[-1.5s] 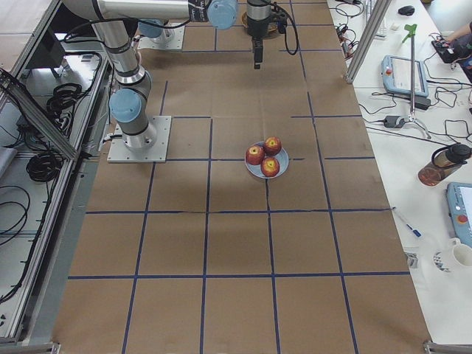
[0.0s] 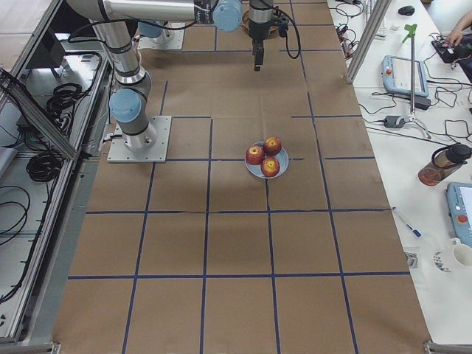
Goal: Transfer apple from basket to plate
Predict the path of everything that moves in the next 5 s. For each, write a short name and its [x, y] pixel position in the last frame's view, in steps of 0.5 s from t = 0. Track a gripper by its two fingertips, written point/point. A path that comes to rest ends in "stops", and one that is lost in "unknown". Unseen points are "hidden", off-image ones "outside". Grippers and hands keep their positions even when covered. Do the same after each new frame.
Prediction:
robot's left gripper: outside outside outside [256, 3]/[252, 11] [261, 11]/[257, 20] [260, 18]/[257, 26] [260, 20]/[258, 26] [266, 9]/[264, 15] [263, 33]/[262, 39] [262, 65]/[262, 72] [260, 73]/[259, 80]

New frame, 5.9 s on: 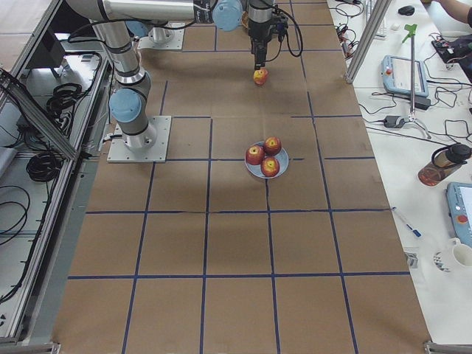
red-yellow apple: [260, 77] [260, 77] [260, 77] [260, 77] [260, 77] [260, 77] [260, 77] [261, 77] [263, 75] [268, 73] [267, 98]
robot's left gripper: [264, 54]/[263, 66] [262, 22]/[261, 33] outside outside outside stops
robot's right gripper: [254, 55]/[257, 70] [254, 56]/[257, 70] [255, 53]/[257, 67] [258, 49]/[259, 62] [261, 52]/[263, 64] [262, 62]/[263, 73] [261, 67]/[263, 79] [259, 72]/[261, 83] [262, 73]/[263, 80] [269, 69]/[270, 76] [266, 89]/[269, 98]

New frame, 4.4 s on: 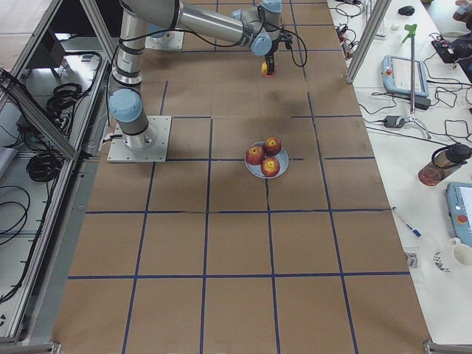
red-yellow apple: [268, 69] [268, 94] [267, 119] [267, 137] [268, 145] stops
robot's right gripper: [268, 68]/[269, 76] [267, 85]/[270, 93] [263, 115]/[267, 124] [265, 137]/[270, 147] [265, 143]/[271, 153] [265, 148]/[270, 158] [266, 145]/[271, 156] [267, 138]/[275, 154] [267, 112]/[277, 128] [254, 75]/[259, 92] [244, 57]/[248, 72]

